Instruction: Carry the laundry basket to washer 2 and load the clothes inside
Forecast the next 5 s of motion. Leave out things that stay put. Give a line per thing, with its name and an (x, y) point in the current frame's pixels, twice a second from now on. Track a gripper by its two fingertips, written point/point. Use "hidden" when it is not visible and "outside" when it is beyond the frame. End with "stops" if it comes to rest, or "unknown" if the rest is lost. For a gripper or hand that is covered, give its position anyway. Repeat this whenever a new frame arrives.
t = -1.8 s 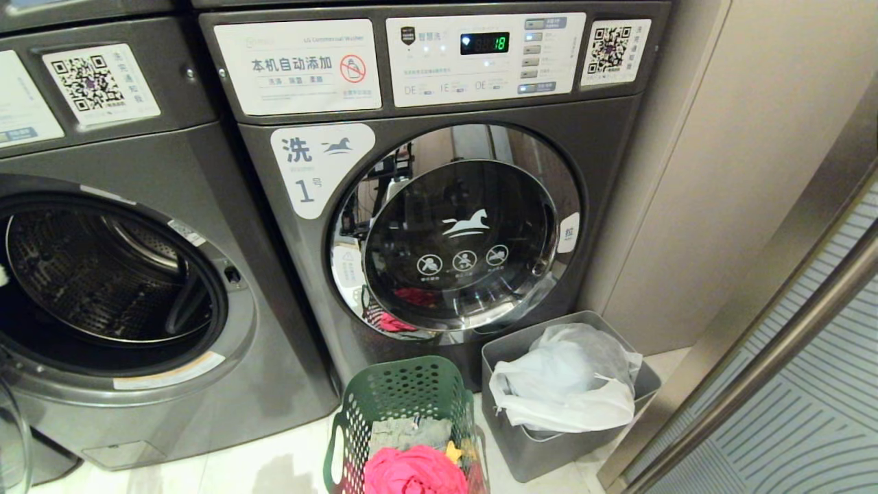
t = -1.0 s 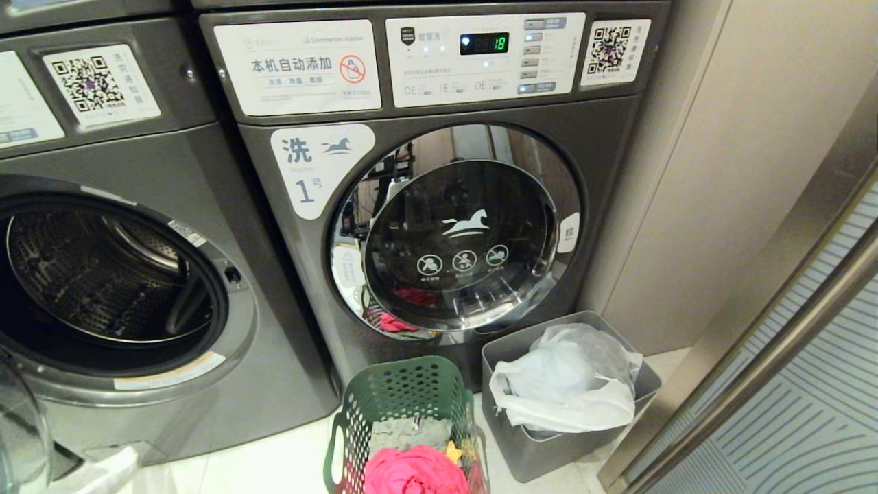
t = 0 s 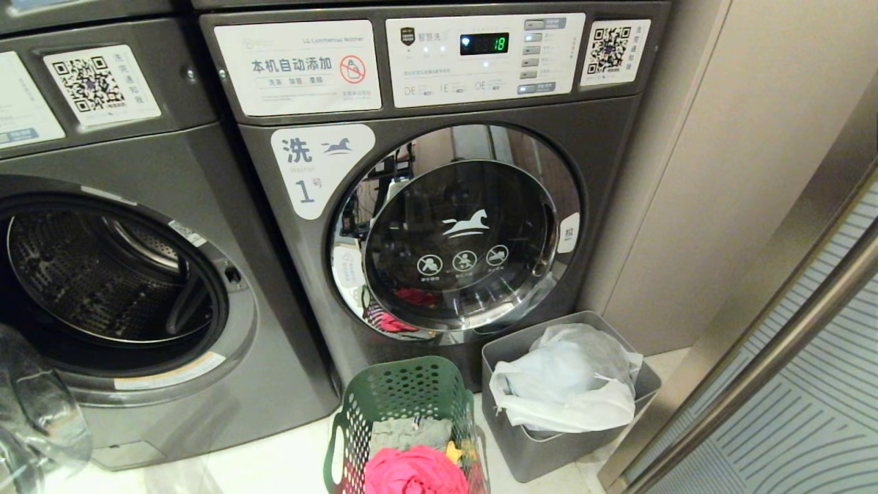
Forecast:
robot's left gripper: outside outside outside outside outside outside outside outside outside (22, 406)/(26, 405) outside

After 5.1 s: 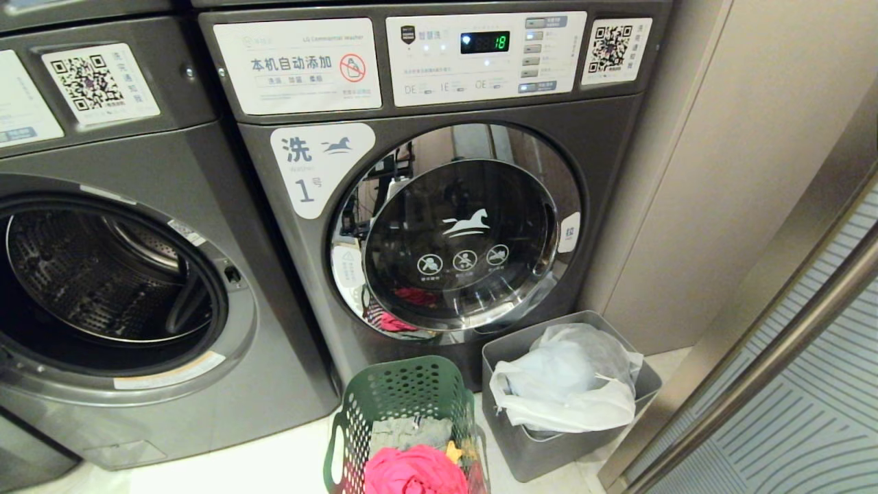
round glass washer door: hidden hidden hidden hidden (6, 436) (19, 433) (36, 427) (55, 416) (65, 413) (78, 389) (94, 370)
pink garment: (414, 475) (414, 475) (427, 475) (444, 475) (460, 475) (498, 475) (542, 475) (585, 473) (594, 474) (615, 480) hidden
yellow garment: (454, 454) (454, 454) (466, 454) (482, 453) (497, 453) (532, 453) (572, 453) (608, 453) (618, 455) (645, 469) hidden

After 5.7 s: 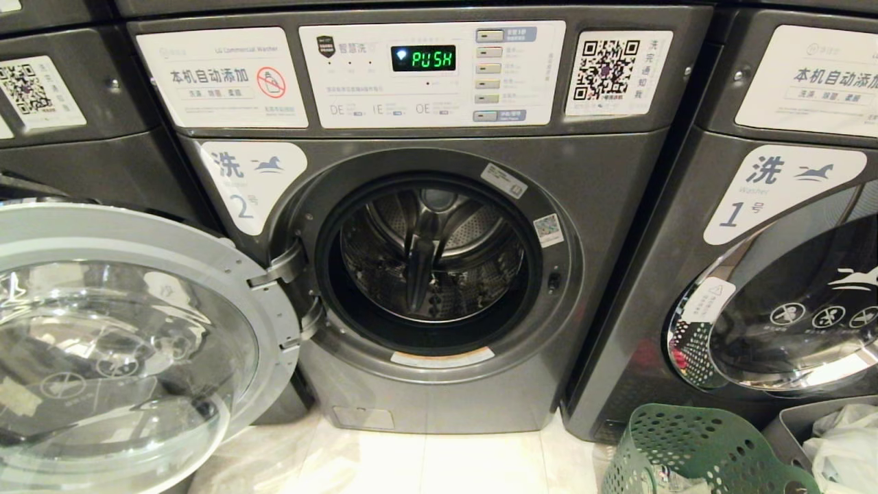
round glass washer door: (117, 346) (109, 343) (101, 340) (93, 338) stops
robot's right gripper: outside outside outside outside outside outside outside outside outside outside (813, 480)/(833, 489)

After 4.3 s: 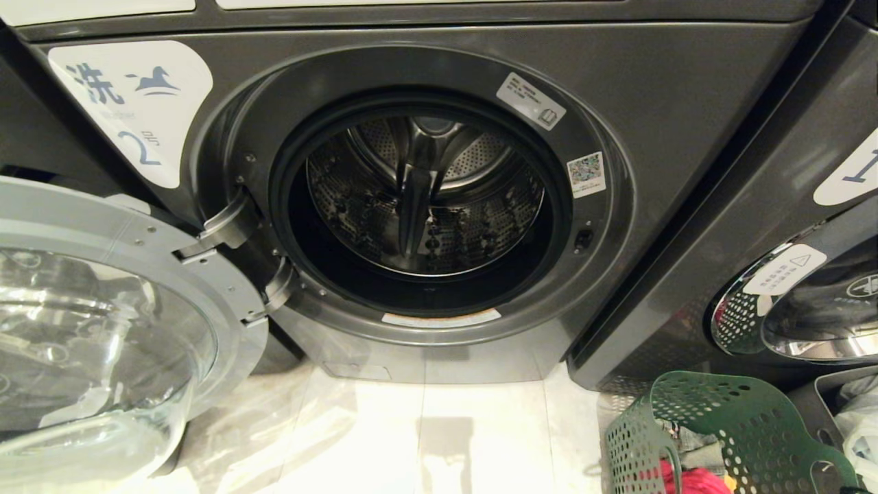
robot's right gripper: outside outside (798, 465)/(859, 492) (777, 452)/outside (719, 467)/outside (704, 473)/outside (692, 485)/outside (680, 487)/outside (672, 488)/outside outside outside

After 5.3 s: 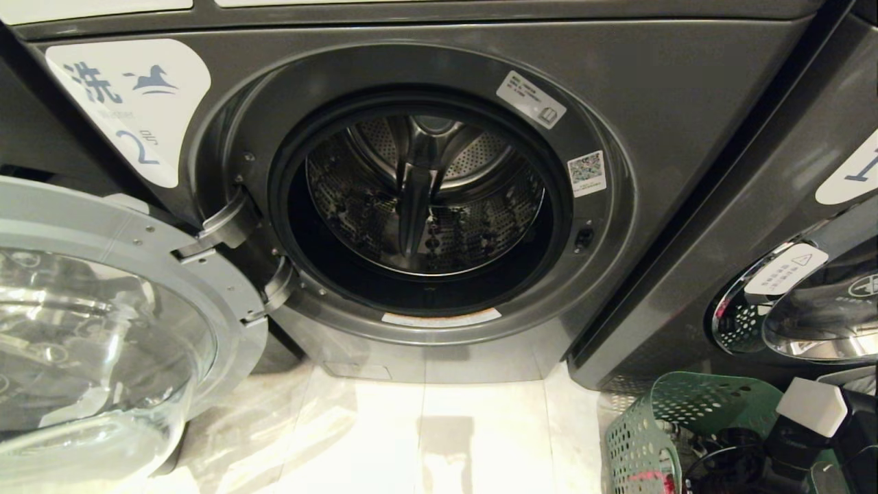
pink garment: (689, 483) (689, 483) (693, 484) (699, 486) (713, 483) (753, 467) (784, 447) (785, 432) (780, 417) (767, 384) (751, 345)
yellow garment: hidden hidden hidden hidden (705, 464) (716, 450) (731, 423) (732, 401) (723, 385) (704, 358) (687, 324)
robot's right gripper: outside outside outside outside outside outside outside outside outside outside (862, 242)/(876, 236)

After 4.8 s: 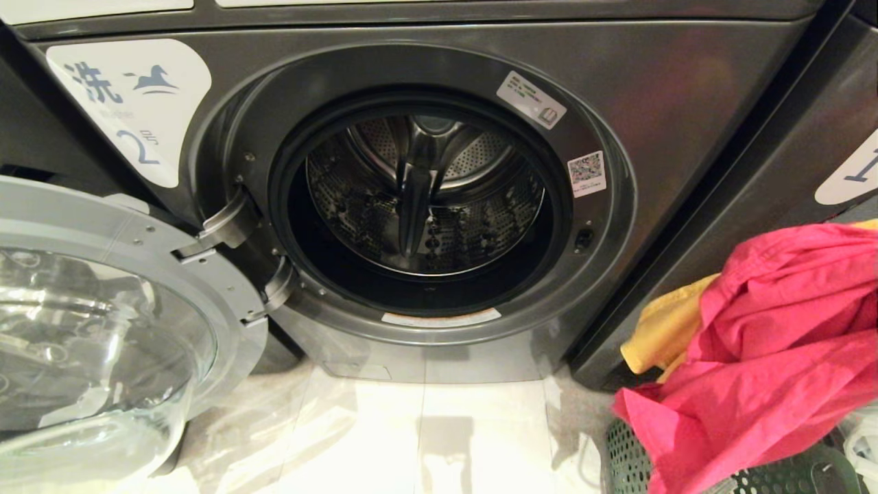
pink garment: (763, 350) (733, 337) (649, 321) (561, 305) (491, 291) (461, 297) (445, 306) (441, 310) (439, 312) (438, 310) (447, 311)
yellow garment: (700, 329) (667, 316) (591, 312) (511, 307) (455, 301) (445, 306) (444, 317) (451, 321) (456, 324) (457, 324) (463, 326)
robot's right gripper: outside (804, 239)/(816, 231) (658, 210)/(670, 201) (568, 198)/(580, 191) (507, 189)/(519, 183) (466, 194)/(477, 188) (436, 206)/(446, 201) (435, 195)/(444, 191) (456, 192)/(464, 190) (473, 195)/(481, 193) (470, 195)/(478, 192)

